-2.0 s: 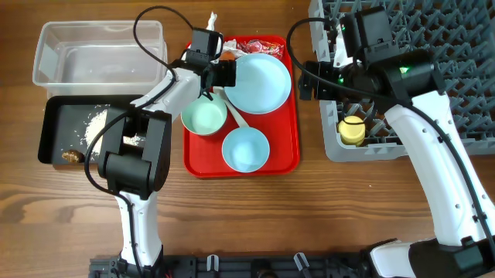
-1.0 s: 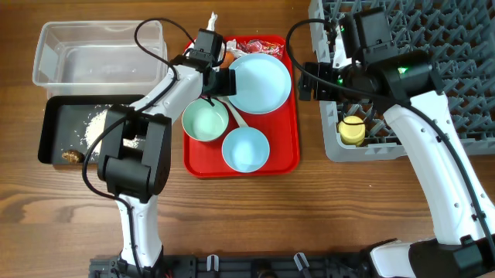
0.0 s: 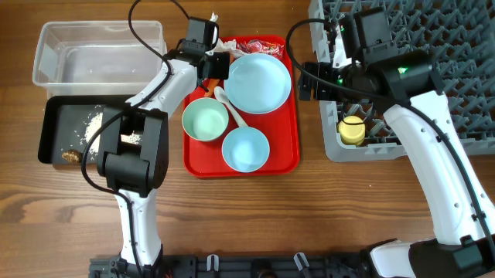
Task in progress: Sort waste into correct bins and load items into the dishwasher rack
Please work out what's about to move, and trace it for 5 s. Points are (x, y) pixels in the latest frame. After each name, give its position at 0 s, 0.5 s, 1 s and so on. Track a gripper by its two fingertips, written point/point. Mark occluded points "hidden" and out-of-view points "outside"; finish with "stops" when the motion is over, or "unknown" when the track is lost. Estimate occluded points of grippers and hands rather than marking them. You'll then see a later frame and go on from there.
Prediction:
orange carrot: (217, 75) (215, 73) (213, 73) (213, 74) (213, 74) hidden hidden hidden (137, 105) (101, 141) (101, 138)
robot's left gripper: (195, 62)/(224, 65) (196, 71)/(223, 74) (206, 71)/(219, 73) (203, 59)/(227, 63) (205, 58)/(227, 63) (212, 70)/(220, 72) (213, 61)/(218, 62) (204, 42)/(210, 43) (122, 99)/(129, 96) (93, 139)/(98, 134) (91, 136)/(94, 131)

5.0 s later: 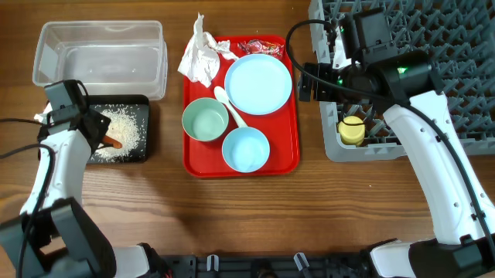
large crumpled white napkin: (199, 56) (199, 56) (199, 56) (199, 56) (199, 55) (199, 54) (194, 48) (186, 38) (177, 27) (159, 30) (133, 40)
robot's left gripper: (91, 136)/(94, 131) (90, 140)/(97, 129) (87, 140)/(109, 112) (157, 37)/(195, 32) (200, 43)/(234, 46) (196, 59)/(228, 57) (217, 64)/(218, 64) (215, 51)/(215, 51) (200, 30)/(200, 30) (110, 30)/(110, 30) (97, 44)/(135, 30)

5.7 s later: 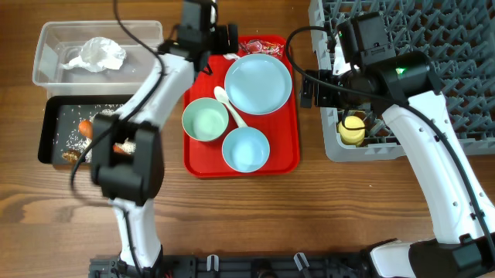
small twisted white tissue: (217, 46) hidden hidden hidden hidden hidden hidden hidden (122, 69) stops
robot's left gripper: (201, 38)/(235, 37) (206, 59)/(234, 51) (220, 59)/(220, 59) (212, 47)/(212, 47) (150, 32)/(150, 32) (113, 60)/(148, 47) (152, 59)/(189, 50) (180, 85)/(218, 81) (184, 93)/(223, 91) (174, 90)/(213, 86) (163, 89)/(201, 80)
robot's right gripper: (301, 94)/(342, 97) (301, 94)/(342, 97) (301, 94)/(342, 97) (301, 94)/(342, 97) (301, 93)/(342, 96) (300, 93)/(342, 96) (300, 93)/(342, 96) (298, 89)/(339, 92) (285, 94)/(323, 97) (253, 125)/(286, 123) (256, 145)/(276, 145)

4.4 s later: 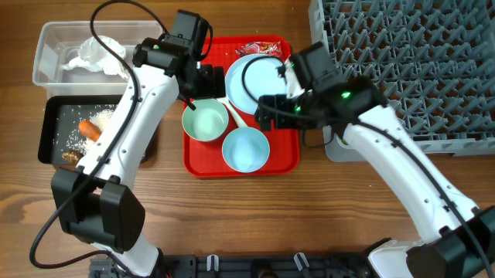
light blue bowl: (246, 150) (246, 150) (246, 150) (255, 138) (304, 78) (357, 23) (366, 25) (367, 35) hidden (356, 45) (351, 51)
robot's left gripper: (178, 92)/(217, 89) (163, 89)/(201, 80) stops
robot's right gripper: (256, 118)/(291, 117) (255, 142)/(276, 142) (266, 151)/(270, 151) (272, 150)/(273, 150) (341, 82)/(341, 82) (384, 23)/(385, 23) (377, 25)/(377, 24) (379, 32)/(380, 31) (357, 46)/(387, 29) (356, 34)/(388, 16) (332, 48)/(366, 30)

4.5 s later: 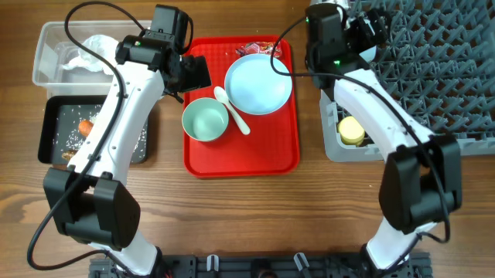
light blue bowl: (356, 45) (351, 51) (346, 57) (343, 60) stops
mint green bowl: (205, 120) (205, 120) (205, 120) (205, 120) (205, 120) (210, 116) (227, 101) (244, 86) hidden (418, 19) (409, 31)
robot's left gripper: (163, 88)/(202, 79) (163, 88)/(202, 79) (163, 88)/(202, 79) (163, 88)/(202, 79) (133, 93)/(166, 70) (102, 105)/(126, 73) stops
robot's right gripper: (356, 34)/(388, 16) (332, 48)/(366, 30) (270, 57)/(311, 48) (243, 89)/(277, 95) (215, 109)/(241, 112) (222, 122)/(233, 124) (229, 125)/(230, 125) (277, 78)/(277, 78) outside (435, 9)/(435, 9) (425, 23)/(426, 22)

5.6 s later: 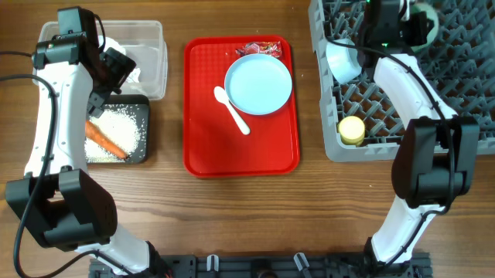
mint green bowl: (415, 26) (415, 27) (406, 35) (393, 46) (379, 61) stops
light blue plate: (258, 84) (258, 84) (258, 84) (258, 84) (258, 84) (258, 84) (258, 84) (258, 84) (258, 84) (250, 89) (230, 101)
white plastic spoon: (231, 109) (231, 109) (231, 109) (231, 109) (231, 109) (231, 109) (231, 109) (231, 109) (231, 109) (226, 116) (212, 135)
robot's right gripper: (434, 21)/(434, 21) (427, 26)/(428, 26) (424, 31)/(425, 31) (373, 44)/(403, 32) (366, 34)/(401, 23) (333, 25)/(375, 15) (214, 81)/(249, 74) (238, 104)/(267, 108) (251, 110)/(271, 119) (255, 108)/(271, 117) (259, 116)/(262, 117)

